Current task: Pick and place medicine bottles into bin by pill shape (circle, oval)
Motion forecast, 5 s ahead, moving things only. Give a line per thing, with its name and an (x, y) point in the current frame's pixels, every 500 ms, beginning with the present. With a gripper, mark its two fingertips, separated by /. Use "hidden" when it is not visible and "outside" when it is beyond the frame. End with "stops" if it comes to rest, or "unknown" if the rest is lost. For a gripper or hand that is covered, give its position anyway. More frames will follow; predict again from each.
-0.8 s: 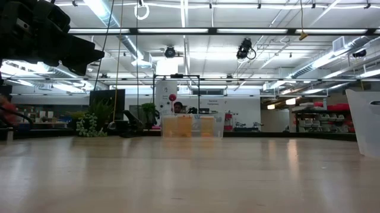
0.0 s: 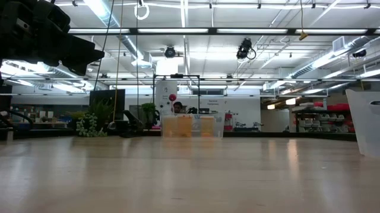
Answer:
robot's right gripper: outside outside outside outside/(330, 5) (320, 22)/(320, 31) (320, 57)/(321, 60) (319, 62)/(319, 62) outside outside outside outside

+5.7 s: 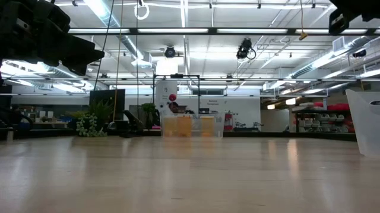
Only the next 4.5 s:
robot's right gripper: outside (309, 12)/(309, 12) (293, 42)/(293, 42) (292, 58)/(292, 58) stops

